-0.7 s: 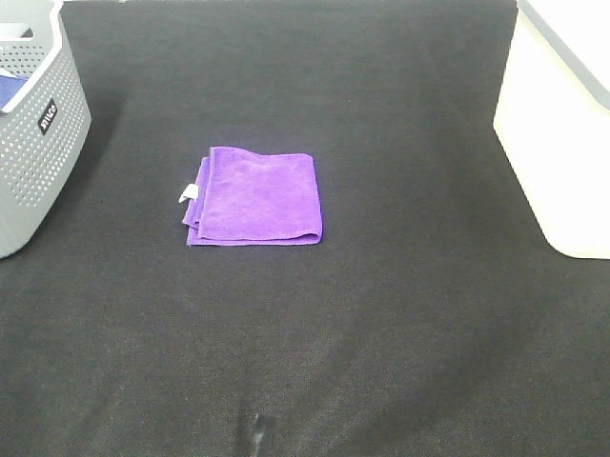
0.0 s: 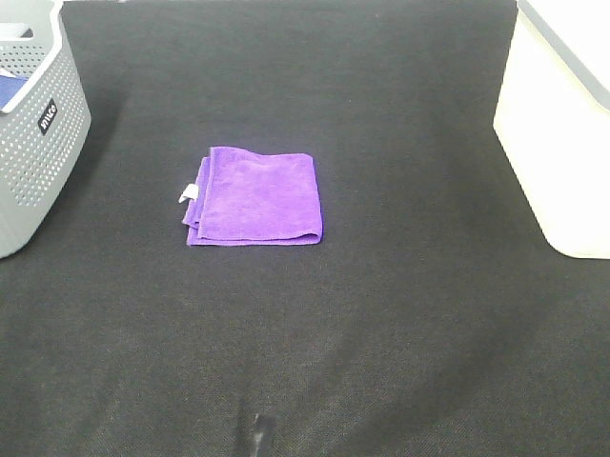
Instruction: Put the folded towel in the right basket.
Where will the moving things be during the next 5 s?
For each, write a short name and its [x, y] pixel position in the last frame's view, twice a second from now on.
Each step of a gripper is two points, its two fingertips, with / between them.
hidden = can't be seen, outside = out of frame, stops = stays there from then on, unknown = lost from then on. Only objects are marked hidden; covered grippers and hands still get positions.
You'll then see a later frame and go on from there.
black robot gripper: outside outside outside outside outside outside outside outside outside [292, 129]/[357, 157] [290, 167]/[346, 193]

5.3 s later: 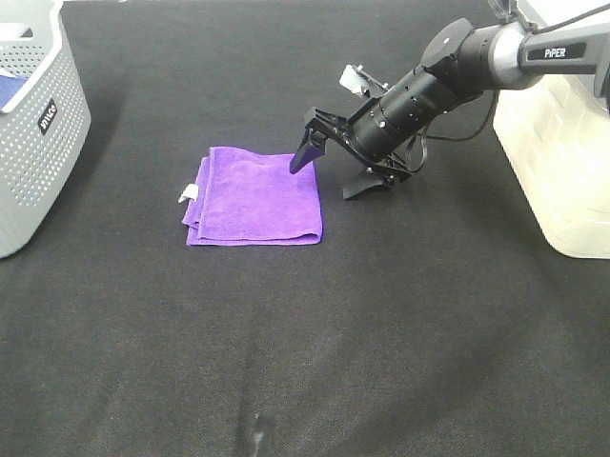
folded purple towel: [254, 197] [321, 136] [388, 76] [450, 19] hidden hidden hidden hidden hidden hidden hidden

